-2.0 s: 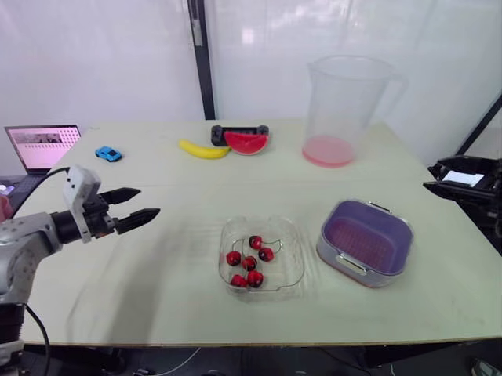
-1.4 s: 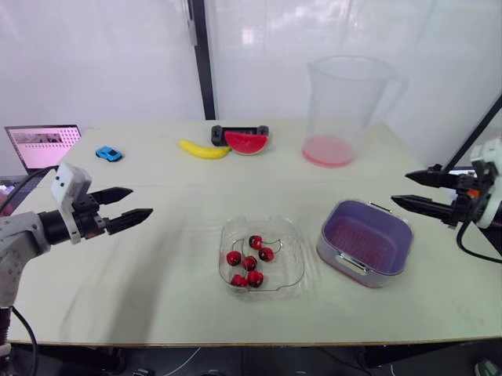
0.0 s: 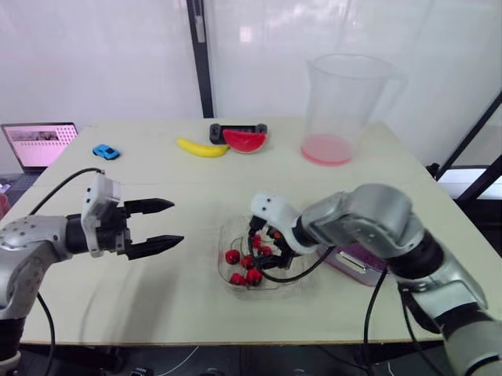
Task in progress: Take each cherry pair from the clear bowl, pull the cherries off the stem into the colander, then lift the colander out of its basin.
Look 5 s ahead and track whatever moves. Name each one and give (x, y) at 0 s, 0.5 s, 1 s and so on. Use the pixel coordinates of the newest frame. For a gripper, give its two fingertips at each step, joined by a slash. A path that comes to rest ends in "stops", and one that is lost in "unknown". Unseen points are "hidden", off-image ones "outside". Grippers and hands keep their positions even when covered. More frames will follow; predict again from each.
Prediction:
red cherry: (253, 277) (258, 278) (265, 277) (269, 276) (264, 276) (259, 276) (255, 277) stops
left gripper: (175, 204)/(184, 237) (175, 204)/(185, 237) (176, 204)/(186, 236) (177, 202)/(188, 235) (180, 201)/(191, 234) (184, 200)/(195, 232) (185, 199)/(197, 230) (185, 198)/(196, 230) (186, 199)/(198, 230) (189, 201)/(201, 232) (190, 201)/(202, 233)
right gripper: (254, 241)/(253, 263) (256, 247)/(254, 265) (259, 250)/(256, 263) (261, 250)/(258, 262) (262, 250)/(259, 265) (263, 249)/(259, 268) (263, 249)/(260, 268) (263, 250)/(260, 264) (262, 251)/(260, 264) (260, 252)/(258, 264) (260, 254)/(256, 263)

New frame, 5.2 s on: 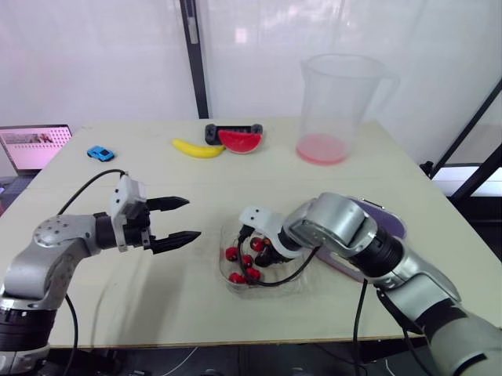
red cherry: (262, 260) (263, 251) (257, 249) (261, 259) (268, 263) (268, 263) (268, 264) (267, 264) (271, 248) (272, 210) (263, 165)
red cherry: (257, 244) hidden (242, 246) (249, 254) (254, 260) (254, 260) (254, 260) (255, 259) (256, 256) (254, 227) (246, 183)
green cherry stem: hidden hidden (257, 233) (259, 241) (262, 248) (263, 248) hidden hidden (259, 231) (257, 203) (249, 156)
left gripper: (190, 201)/(202, 233) (191, 200)/(203, 231) (193, 196)/(205, 227) (193, 196)/(206, 225) (197, 197)/(210, 226) (203, 198)/(214, 228) (202, 202)/(210, 234) (196, 208)/(203, 242) (195, 205)/(203, 239) (195, 196)/(202, 228) (192, 169)/(202, 196)
right gripper: (260, 255)/(256, 262) (257, 249)/(261, 254) (253, 242)/(265, 254) (252, 241)/(270, 265) (259, 228)/(272, 260) (261, 233)/(263, 264) (261, 251)/(260, 272) (266, 257)/(264, 269) (268, 243)/(267, 255) (270, 203)/(267, 219) (261, 156)/(257, 174)

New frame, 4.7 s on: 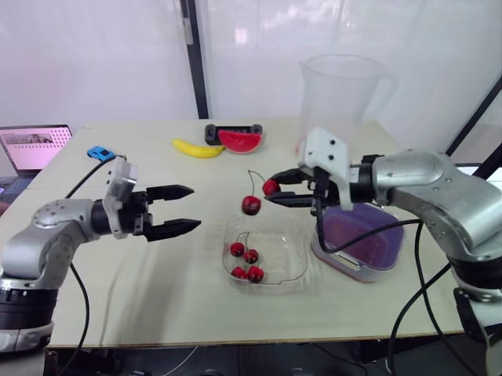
red cherry: (271, 188) (256, 146) (246, 141) (260, 140) (259, 138) (266, 149) (267, 161) (267, 162) (267, 163) (257, 165) (261, 182)
red cherry: (251, 205) (242, 163) (230, 160) (243, 153) (242, 150) (249, 162) (247, 170) (248, 170) (247, 170) (237, 172) (240, 186)
green cherry stem: (256, 179) (244, 136) (231, 132) (249, 127) (248, 125) (255, 134) (259, 145) (259, 145) (260, 146) (251, 149) (256, 165)
left gripper: (195, 191)/(202, 222) (190, 150)/(202, 172) (217, 123)/(231, 136) (222, 104)/(242, 110) (244, 108)/(257, 110) (247, 117)/(261, 121) (253, 134)/(264, 141) (260, 134)/(272, 142) (267, 135)/(272, 138) (259, 137)/(261, 140) (265, 153)/(267, 155)
right gripper: (269, 179)/(264, 197) (255, 135)/(250, 154) (241, 130)/(242, 151) (260, 131)/(255, 150) (260, 129)/(253, 148) (265, 139)/(258, 157) (269, 151)/(258, 167) (270, 152)/(258, 167) (270, 152)/(257, 168) (286, 180)/(267, 204) (277, 180)/(265, 204)

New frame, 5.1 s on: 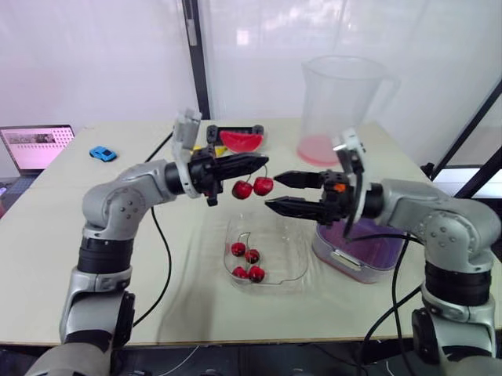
red cherry: (263, 186) (271, 186) (271, 188) (275, 188) (281, 188) (300, 214) (359, 218) (373, 235) (374, 240) stops
red cherry: (242, 190) (249, 193) (249, 191) (251, 192) (252, 194) (253, 192) (251, 194) (252, 198) (263, 194) (270, 193) (276, 204)
green cherry stem: (258, 168) (267, 168) (267, 169) (268, 170) (270, 171) (270, 172) (267, 175) (267, 177) (279, 173) (285, 172) (286, 173)
left gripper: (267, 157)/(269, 159) (275, 156)/(277, 158) (275, 157)/(277, 159) (277, 158)/(278, 160) (279, 159)/(280, 162) (279, 158)/(281, 160) (276, 160)/(278, 162) (276, 162)/(278, 165) (288, 157)/(290, 160) (294, 157)/(296, 159) (296, 157)/(298, 159)
right gripper: (274, 178)/(264, 202) (253, 183)/(245, 195) (263, 183)/(255, 199) (265, 184)/(259, 197) (264, 185)/(261, 193) (284, 211)/(281, 219) (346, 215)/(343, 226) (368, 196)/(363, 221) (297, 187)/(292, 213) (265, 187)/(260, 203) (267, 198)/(263, 211)

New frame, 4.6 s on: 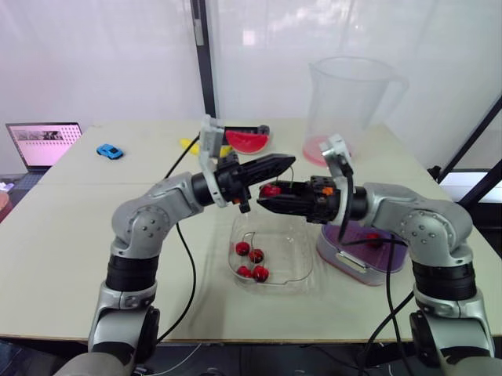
red cherry: (271, 193) (277, 206) (284, 220) (315, 231) (362, 241) (363, 238) (365, 235) stops
green cherry stem: (285, 172) (286, 173) (286, 174) (278, 178) (264, 183) (213, 212) (162, 241) (131, 261) stops
left gripper: (295, 157)/(296, 159) (296, 157)/(298, 159) (298, 157)/(299, 160) (290, 162)/(291, 164) (275, 168)/(277, 171) (223, 198)/(225, 200) (172, 227)/(173, 229) (130, 243)/(141, 244) (152, 214)/(166, 227) (186, 190)/(192, 213) (192, 196)/(198, 223)
right gripper: (261, 187)/(256, 201) (269, 201)/(264, 213) (276, 215)/(272, 226) (309, 223)/(305, 239) (359, 227)/(354, 252) (340, 204)/(338, 232) (321, 181)/(322, 212) (312, 167)/(315, 201) (336, 180)/(337, 214) (371, 197)/(367, 229) (321, 209)/(309, 236)

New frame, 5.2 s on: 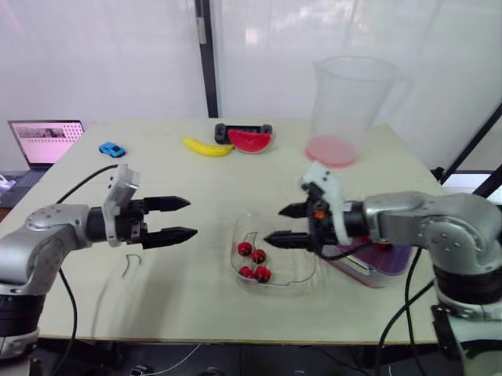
clear plastic bowl: (274, 251) (269, 253) (266, 259) (267, 266) stops
red cherry: (245, 248) (240, 249) (236, 257) (235, 268) stops
red cherry: (259, 256) (254, 257) (251, 261) (251, 264) (252, 259) stops
red cherry: (246, 273) (242, 275) (244, 282) (254, 286) (256, 281) (256, 280) (256, 280) (258, 276) (257, 265) (246, 225) (234, 184)
red cherry: (263, 274) (258, 275) (259, 276) (265, 273) (266, 268) (265, 267) (266, 266) (268, 262) (269, 250) (261, 214) (253, 178)
green cherry stem: (252, 237) (247, 238) (240, 244) (233, 253) stops
green cherry stem: (256, 262) (252, 263) (250, 267) (251, 269) (251, 266) (251, 266) (251, 266) (253, 258) (255, 243) (250, 203) (245, 163)
left gripper: (191, 203)/(198, 231) (184, 205)/(192, 235) (179, 206)/(189, 237) (180, 206)/(190, 236) (185, 206)/(195, 235) (195, 205)/(203, 236) (199, 207)/(204, 242) (197, 204)/(204, 239) (200, 194)/(208, 227) (219, 164)/(229, 188) (237, 134)/(249, 150)
right gripper: (278, 212)/(264, 239) (263, 244)/(254, 265) (256, 265)/(251, 280) (259, 265)/(256, 272) (258, 235)/(254, 248) (262, 240)/(262, 259) (265, 257)/(267, 274) (267, 254)/(269, 270) (268, 243)/(269, 258) (262, 207)/(258, 222) (256, 170)/(247, 186)

